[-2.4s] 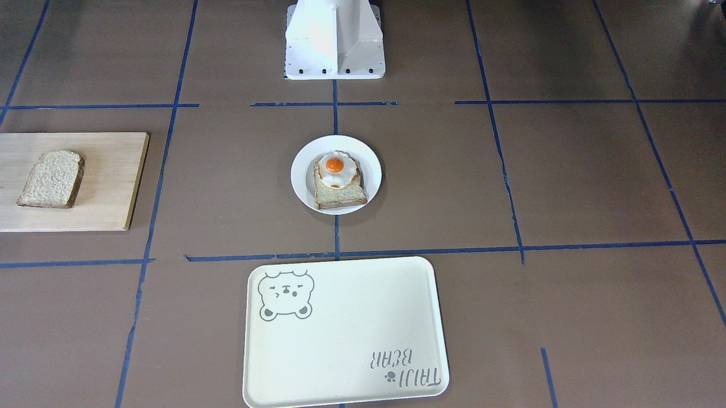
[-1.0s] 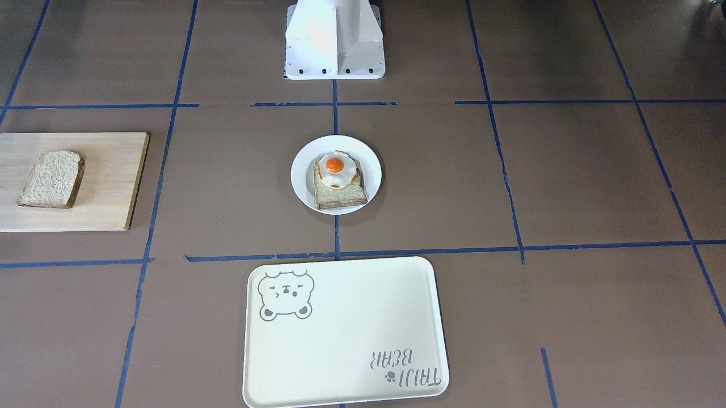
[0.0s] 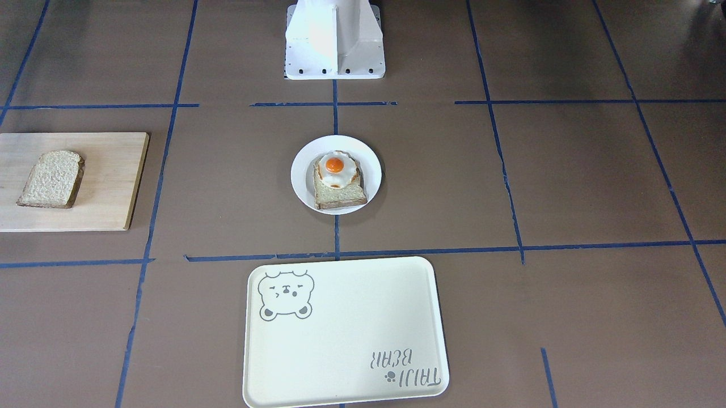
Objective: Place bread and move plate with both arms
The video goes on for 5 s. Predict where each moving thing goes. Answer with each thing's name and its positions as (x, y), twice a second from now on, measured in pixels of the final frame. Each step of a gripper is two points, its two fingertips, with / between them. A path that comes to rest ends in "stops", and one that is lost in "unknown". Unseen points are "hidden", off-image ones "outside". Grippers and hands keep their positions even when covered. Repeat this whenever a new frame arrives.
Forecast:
bread slice: (52, 179) (52, 179) (52, 179) (52, 179) (52, 179) (51, 179) (53, 179) (64, 178) (75, 179) (92, 192) (169, 188)
robot's right gripper: outside outside (31, 173)/outside (46, 174)/(9, 172) (52, 181)/(15, 179) (51, 183)/(20, 181) (42, 184)/(33, 183) (42, 182)/(39, 182) (50, 176)/(49, 176) (67, 184)/(67, 184) (106, 189)/(106, 190)

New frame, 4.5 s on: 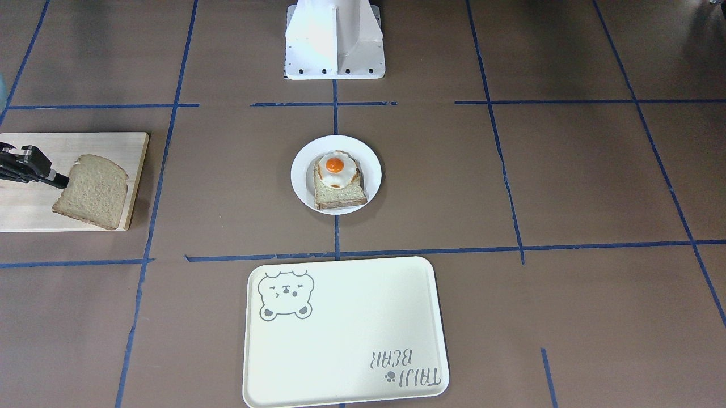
bread slice: (93, 193) (173, 188) (252, 183) (319, 178) (329, 175) (340, 171) stops
robot's left gripper: outside outside outside outside outside outside outside outside outside (686, 165)/(651, 158) (603, 176)/(575, 171)
robot's right gripper: (69, 184)/(68, 184) (108, 189)/(108, 190) (201, 183)/(200, 183) (309, 163)/(308, 164) (337, 156)/(336, 157) (321, 160)/(321, 161) (314, 168)/(313, 168) (316, 171)/(299, 180) (262, 211)/(228, 222) (180, 251)/(134, 262) (68, 237)/(8, 250)

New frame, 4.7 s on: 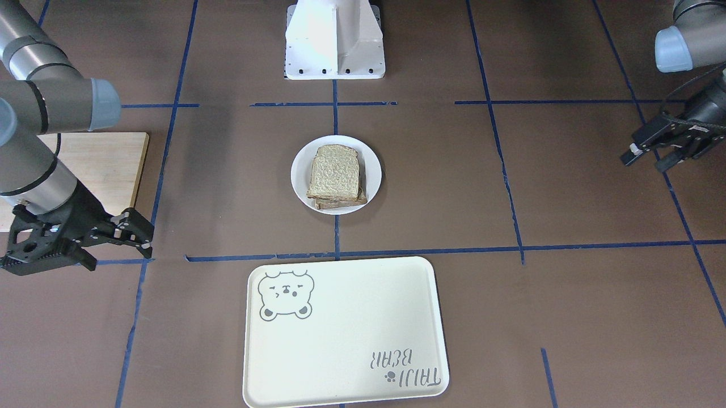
robot's left gripper: (657, 169)/(625, 162) (572, 179)/(545, 174) (483, 174)/(464, 172) (431, 163)/(412, 159) (404, 162)/(387, 158) (385, 170)/(375, 168) (379, 168)/(369, 167) (374, 165)/(366, 164) (370, 168)/(362, 167) (365, 168)/(362, 167) (357, 160)/(357, 160)
robot's right gripper: (148, 253)/(98, 265) (35, 223)/outside outside outside outside outside stops

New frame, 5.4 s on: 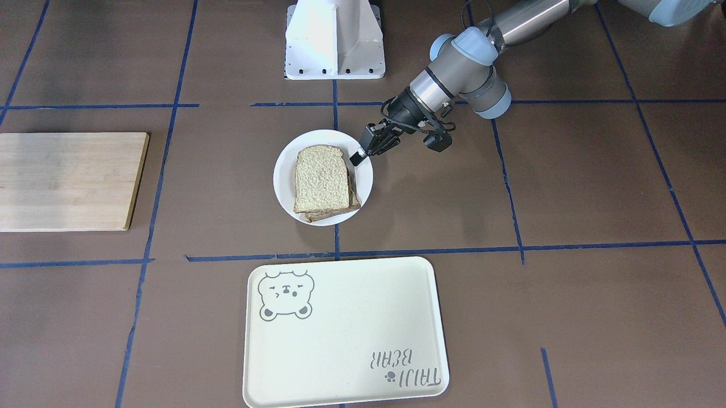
bread slice: (321, 179) (331, 244) (342, 307) (355, 324) (360, 329) stops
white round plate: (323, 178) (332, 240) (341, 302) (353, 319) (359, 325) stops
bread slice: (329, 189) (340, 253) (351, 317) (363, 332) (368, 337) stops
robot's left gripper: (354, 164)/(353, 164) (349, 206)/(349, 206) (363, 270)/(363, 271) (376, 292)/(375, 293) (385, 280)/(374, 290) (422, 252)/(405, 263) (522, 228)/(497, 236) (657, 214)/(621, 217) outside outside outside

